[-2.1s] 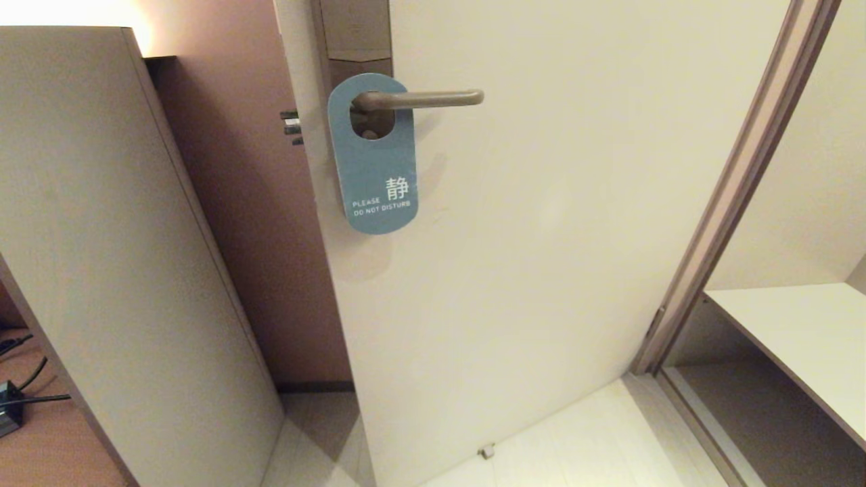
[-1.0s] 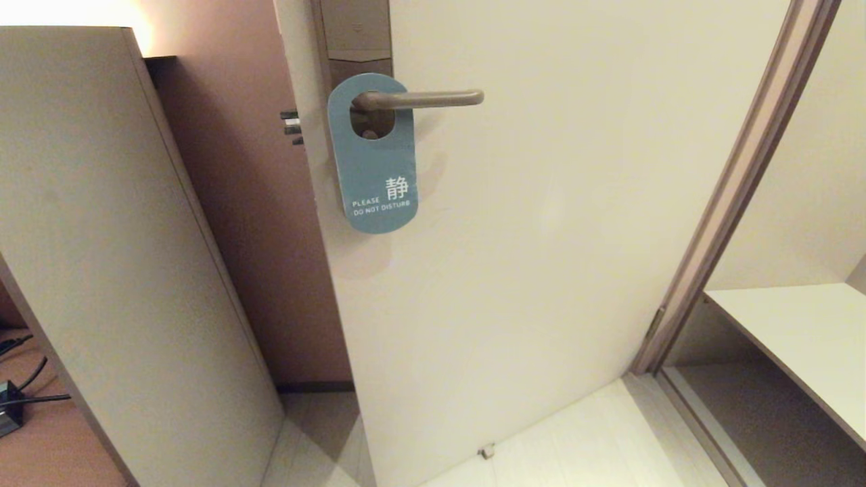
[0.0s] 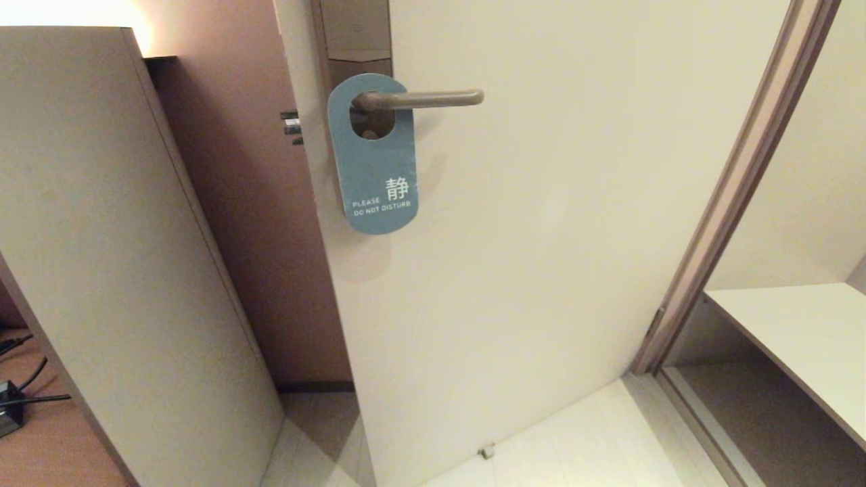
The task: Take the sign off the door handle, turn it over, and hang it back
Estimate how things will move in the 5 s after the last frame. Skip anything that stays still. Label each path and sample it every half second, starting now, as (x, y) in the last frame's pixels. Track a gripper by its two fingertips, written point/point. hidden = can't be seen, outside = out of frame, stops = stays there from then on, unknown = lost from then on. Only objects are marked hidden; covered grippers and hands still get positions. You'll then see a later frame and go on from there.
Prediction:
robot's left gripper: outside (25, 299)/(27, 299) (166, 234)/(167, 235) (238, 210)/(239, 211) (278, 210)/(279, 211) (288, 210)/(297, 220) (299, 199)/(316, 221) (320, 184)/(341, 208) (341, 182)/(364, 210) (336, 179)/(358, 208) (308, 183)/(330, 213)

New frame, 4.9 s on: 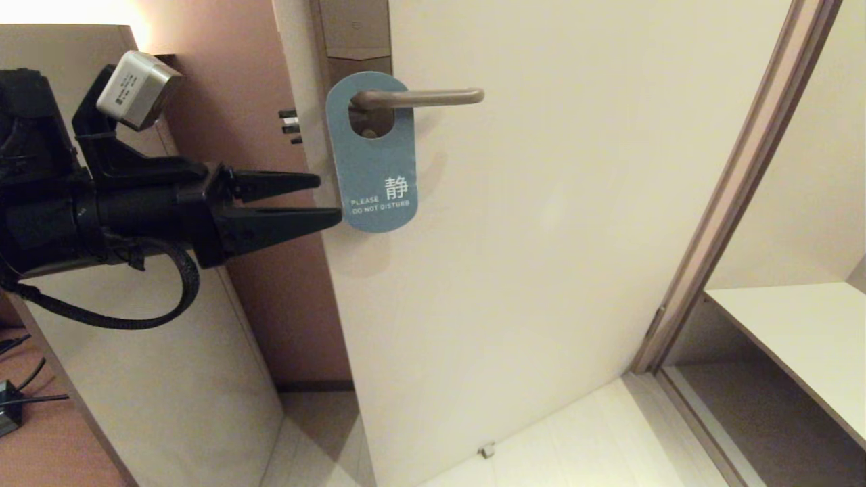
blue do-not-disturb sign: (372, 153) (372, 153) (372, 153) (372, 153) (369, 150) (365, 146) (361, 143) (359, 137) stops
white door with lever handle: (518, 200) (518, 200) (518, 200) (518, 200) (516, 197) (513, 195) (510, 192) stops
robot's left gripper: (313, 184)/(334, 215) (306, 178)/(329, 204) (320, 171)/(344, 195) (345, 174)/(370, 199) (356, 173)/(383, 196) (362, 175)/(392, 195) (363, 171)/(394, 192) (356, 173)/(390, 192) (344, 170)/(378, 188) (337, 163)/(376, 179) (338, 160)/(383, 175)

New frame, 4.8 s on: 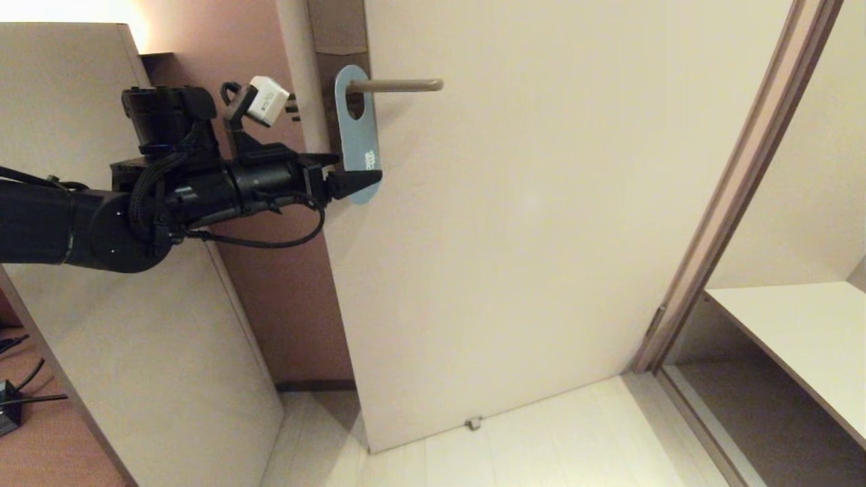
blue do-not-disturb sign: (357, 134) (357, 134) (357, 134) (357, 134) (358, 134) (358, 134) (359, 132) (371, 132) (384, 131) (394, 128) (402, 130)
robot's left gripper: (335, 161)/(378, 175) (340, 159)/(389, 174) (335, 156)/(386, 171) (335, 151)/(386, 165) (342, 146)/(378, 156) (359, 151)/(360, 152) (358, 150)/(359, 151) (372, 149)/(374, 149) (387, 148)/(389, 148) (399, 139)/(401, 139) (403, 139)/(404, 139)

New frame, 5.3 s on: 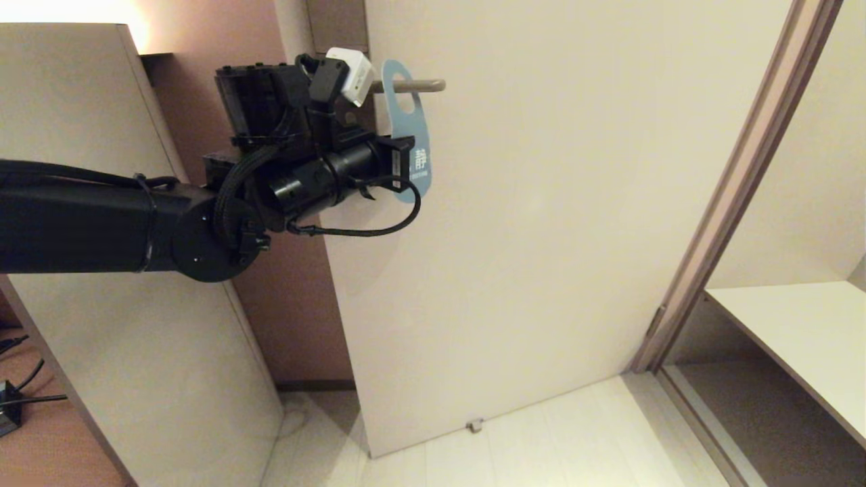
blue do-not-disturb sign: (407, 131) (414, 128) (422, 127) (428, 128) (442, 128) (457, 127) (489, 137) (511, 149) (493, 155) (470, 174) (441, 200)
robot's left gripper: (410, 140)/(411, 141) (413, 135)/(415, 135) (423, 134)/(424, 135) (429, 136)/(430, 136) (431, 125)/(432, 125) (445, 127)/(447, 127) (486, 137)/(487, 138) (508, 155)/(510, 156) (479, 160)/(480, 160) (460, 186)/(461, 187) (419, 195)/(420, 196)

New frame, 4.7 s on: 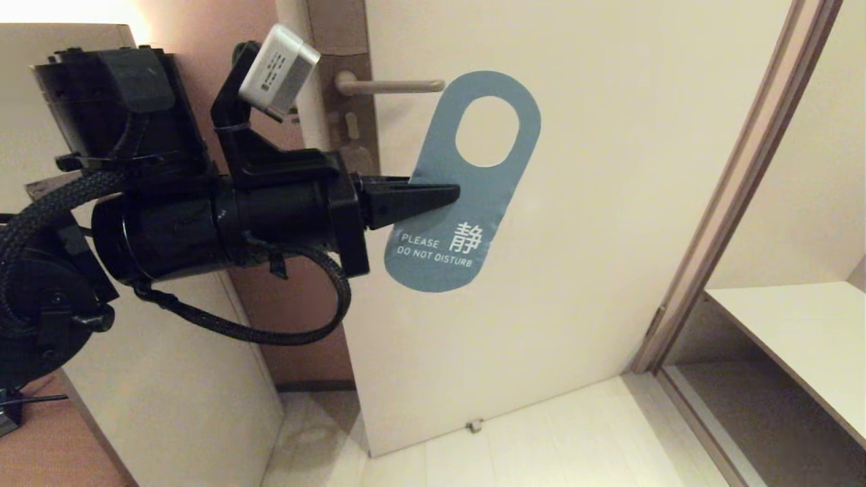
blue do-not-disturb sign: (463, 181) (430, 209) (414, 218) (393, 212) (368, 200) (367, 201) (369, 204) (376, 209) (382, 214) (391, 221) (401, 224)
robot's left gripper: (449, 191)/(450, 192) (413, 212)/(414, 213) (408, 229)/(409, 230) (373, 218)/(374, 219) (353, 212)/(354, 213) (352, 212)/(353, 213) (356, 214)/(356, 215) (363, 220)/(364, 221) (368, 224)/(369, 225) (377, 229)/(378, 230) (388, 233)/(389, 234)
robot's right gripper: outside outside outside outside outside outside (804, 331)/(806, 330) (643, 266)/(643, 265) (513, 253)/(514, 252) (457, 302)/(457, 301) (426, 315)/(426, 313)

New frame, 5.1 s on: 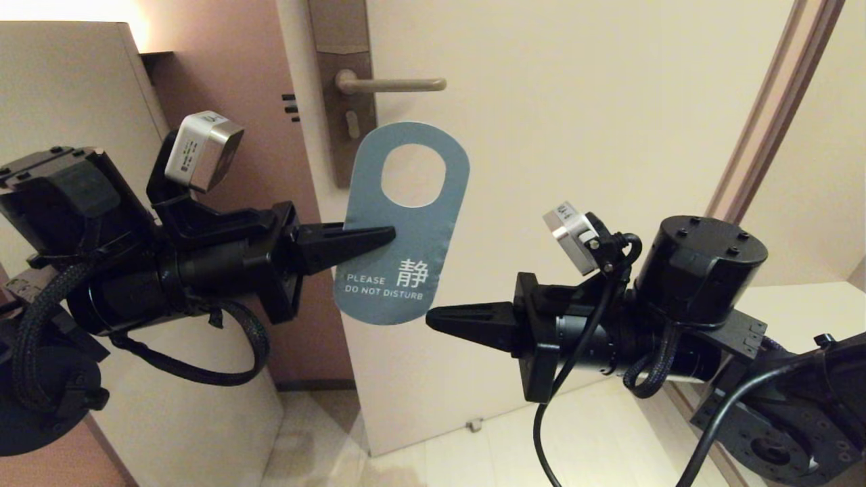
blue do-not-disturb sign: (402, 223) (404, 223) (406, 224) (420, 228) (428, 227) (436, 214) (441, 216) stops
robot's left gripper: (389, 233)/(389, 234) (392, 234)/(392, 235) (391, 234)/(391, 235) (410, 242)/(411, 244) (413, 240)/(414, 242) (420, 223)/(421, 224) (428, 228)/(428, 229) stops
robot's right gripper: (424, 318)/(425, 317) (417, 344)/(429, 303) (418, 369)/(435, 309) (403, 344)/(424, 281) (396, 326)/(420, 262) (389, 331)/(414, 262) (386, 327)/(412, 258) (386, 329)/(412, 260) (385, 324)/(414, 259) (385, 313)/(417, 256) (385, 308)/(417, 251)

